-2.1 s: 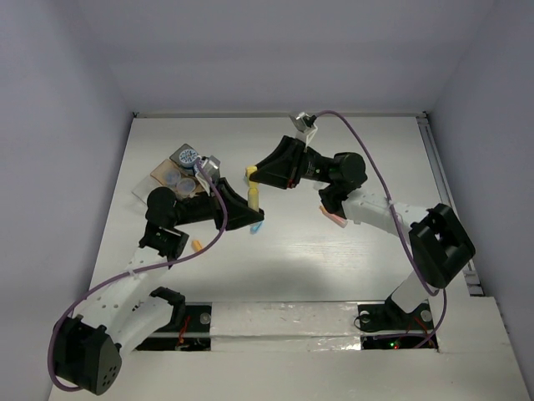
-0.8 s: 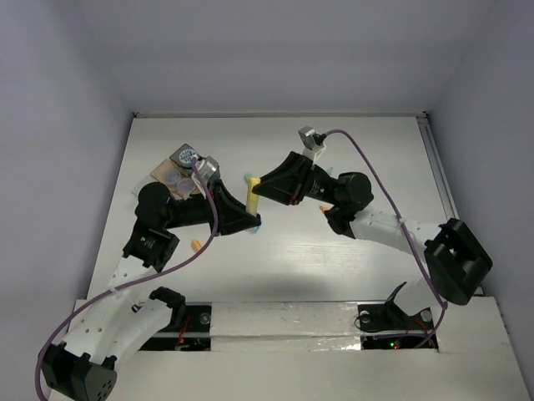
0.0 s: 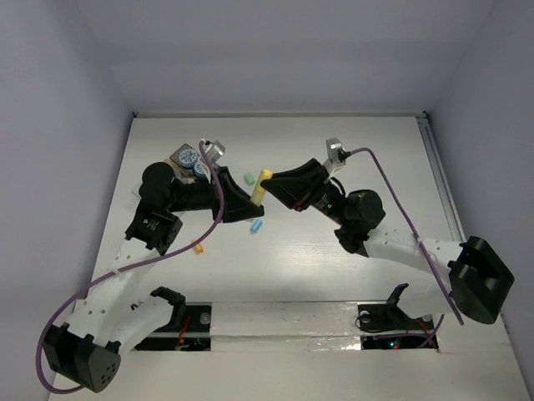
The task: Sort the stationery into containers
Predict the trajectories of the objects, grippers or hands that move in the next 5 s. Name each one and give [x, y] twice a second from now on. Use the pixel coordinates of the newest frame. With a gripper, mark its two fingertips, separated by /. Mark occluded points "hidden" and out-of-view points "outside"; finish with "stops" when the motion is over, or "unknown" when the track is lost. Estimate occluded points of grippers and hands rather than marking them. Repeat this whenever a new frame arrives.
yellow highlighter: [258, 194] [243, 157] [207, 152] hidden hidden [164, 208] hidden hidden hidden hidden hidden
yellow cap: [265, 176] [244, 140] [204, 140] hidden hidden hidden hidden hidden [157, 200] stops
left gripper: [264, 213]/[261, 207] [255, 175]/[250, 170] [208, 176]/[201, 173] [173, 204]/[167, 199] [175, 198]/[166, 188] [188, 190]/[184, 180] [237, 199]/[225, 194] [250, 211]/[232, 197] stops
right gripper: [261, 184]/[270, 176] [257, 247]/[264, 231] [276, 233]/[292, 224] [282, 238]/[301, 253] [283, 238]/[303, 255] [295, 228]/[309, 242] [299, 219]/[308, 222] [323, 205]/[323, 173] [319, 194]/[319, 163] [311, 182]/[324, 182] [314, 177]/[322, 177]

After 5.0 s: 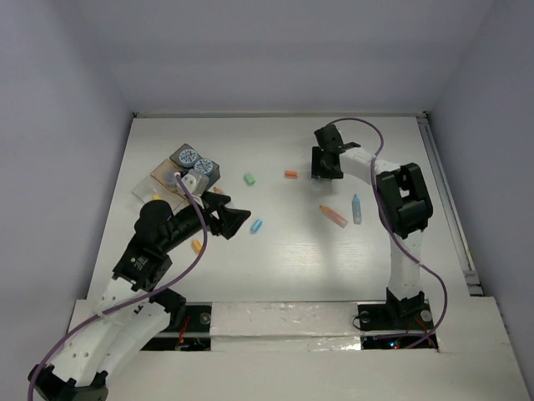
green highlighter: [321, 177] [294, 181] [266, 185] [246, 189] [237, 191] [234, 191] stops
left gripper: [250, 212]/[231, 198] [251, 211]/[230, 193] [251, 209]/[229, 189] [248, 206]/[226, 185] [243, 204]/[227, 189] [241, 203]/[234, 197] stops
right gripper: [314, 177]/[322, 177] [287, 179]/[295, 181] [260, 182]/[268, 185] [240, 186]/[248, 189] [231, 190]/[239, 193] [233, 189]/[244, 195] [250, 179]/[270, 194] [254, 175]/[271, 183] [247, 181]/[261, 179] [246, 184]/[257, 180] [252, 187]/[260, 184]

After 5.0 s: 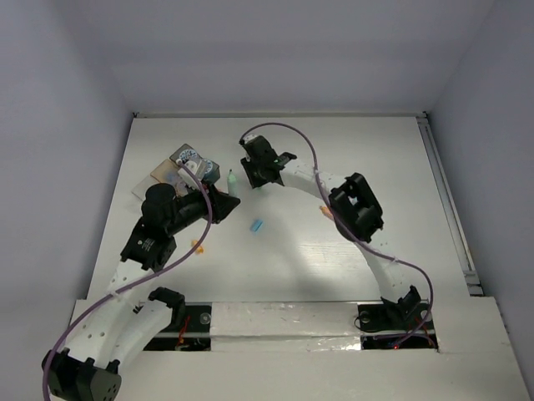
green highlighter: [233, 187] [234, 188] [232, 186] [229, 185] [226, 184] [223, 184] [220, 187] [226, 195] [224, 194] [203, 171] [186, 152]
green cap: [256, 185] [255, 130] [225, 157] [222, 161] [220, 165] [218, 168] [217, 174] [226, 182] [226, 182] [202, 159] [174, 148]
left gripper: [240, 200]/[234, 197] [242, 201]/[236, 198] [239, 200]/[234, 196] [236, 198]/[231, 195] [234, 198]/[228, 194] [231, 198]/[225, 194] [229, 202]/[224, 199] [233, 210]/[227, 206] [230, 207]/[224, 203] [211, 182]/[205, 180] [188, 169]/[182, 167]
right gripper: [253, 187]/[260, 185] [249, 124]/[255, 129] [219, 150]/[226, 155] [216, 154]/[223, 159] [214, 158]/[221, 163] [212, 162]/[219, 166] [212, 169]/[219, 173] [221, 178]/[228, 182] [234, 185]/[242, 191] [258, 191]/[273, 206] [281, 197]/[300, 218]

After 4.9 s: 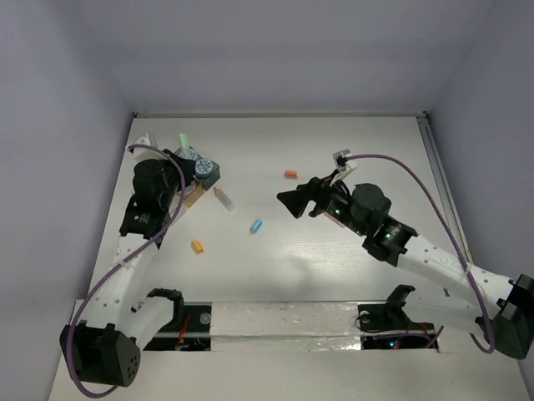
green highlighter: [186, 152] hidden hidden [165, 206] hidden hidden hidden hidden hidden hidden hidden
green cap: [184, 140] [142, 174] hidden hidden hidden hidden hidden hidden [155, 197] stops
orange highlighter: [334, 216] [334, 216] [334, 216] [334, 216] [334, 216] [334, 216] [333, 216] [320, 216] [277, 204] [254, 195] [243, 193]
left gripper: [196, 162]/[189, 160] [163, 194]/[156, 189] [171, 198]/[163, 189] [181, 187]/[180, 173] [247, 199]/[219, 181] [252, 207]/[230, 194] [252, 208]/[229, 195] [251, 207]/[229, 194] [253, 209]/[229, 189] stops
right gripper: [277, 196]/[297, 217] [294, 201]/[310, 221] [294, 203]/[309, 222] [296, 207]/[308, 220] [315, 210]/[314, 179] [322, 210]/[336, 205] [323, 213]/[334, 208] [313, 211]/[320, 208] [270, 197]/[277, 198] [246, 187]/[254, 190] [237, 186]/[244, 188]

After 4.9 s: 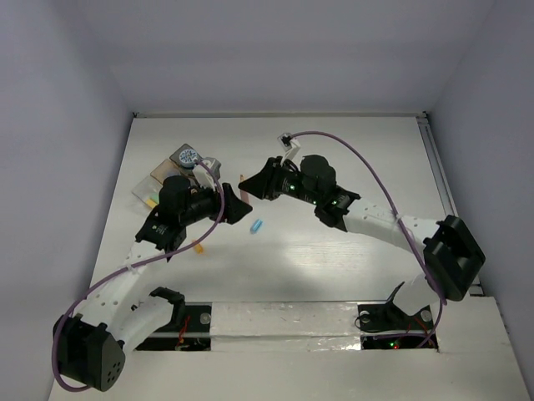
orange highlighter: [244, 193] [239, 193] [235, 189] [232, 187] [215, 175] [183, 162] [175, 161] [182, 164] [185, 163] [195, 166] [229, 181]
light orange cap: [197, 246] [197, 246] [197, 246] [197, 246] [197, 246] [197, 246] [197, 246] [199, 247] [202, 249] [212, 239] [248, 182]
left gripper: [252, 208]/[229, 185] [248, 206]/[239, 200] [244, 203]/[238, 199] [241, 201]/[236, 197] [226, 187]/[219, 184] [198, 171]/[191, 171] [191, 169]/[185, 171] [197, 171]/[191, 172] [201, 171]/[194, 172] [210, 175]/[204, 175] [241, 195]/[237, 192]
right gripper: [238, 185]/[245, 188] [234, 186]/[242, 189] [261, 171]/[282, 189] [269, 159]/[293, 182] [262, 174]/[287, 194] [230, 215]/[249, 224] [202, 238]/[216, 239] [196, 243]/[208, 242] [198, 247]/[209, 246] [207, 238]/[216, 237] [242, 179]/[250, 181]

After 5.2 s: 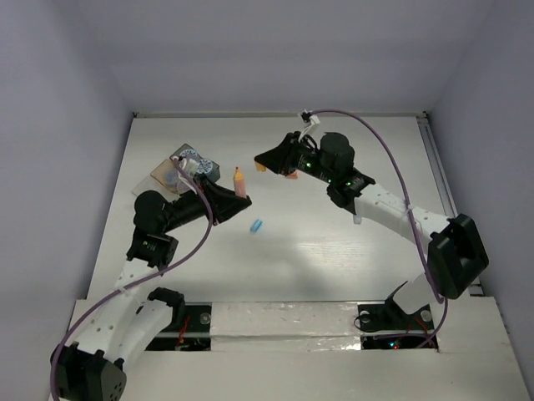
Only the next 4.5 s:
orange highlighter: [240, 186] [245, 193] [245, 191] [245, 189] [243, 183] [247, 186] [251, 185] [255, 184] [255, 175] [234, 139]
light orange cap: [259, 164] [251, 152] [241, 161] [240, 163] [239, 166] [247, 170] [253, 169] [259, 168] [262, 161] [233, 124]
left gripper: [251, 202]/[248, 197] [255, 211]/[253, 206] [255, 208]/[253, 203] [255, 206]/[253, 201] [255, 202]/[252, 197] [256, 208]/[254, 203] [258, 206]/[255, 202] [260, 204]/[256, 200] [259, 194]/[255, 191] [244, 154]/[239, 152]
right gripper: [255, 159]/[261, 162] [247, 148]/[253, 145] [238, 157]/[243, 152] [237, 159]/[243, 154] [235, 162]/[241, 158] [245, 168]/[250, 162] [251, 167]/[257, 162] [257, 166]/[263, 161] [266, 173]/[273, 167] [285, 216]/[292, 198]

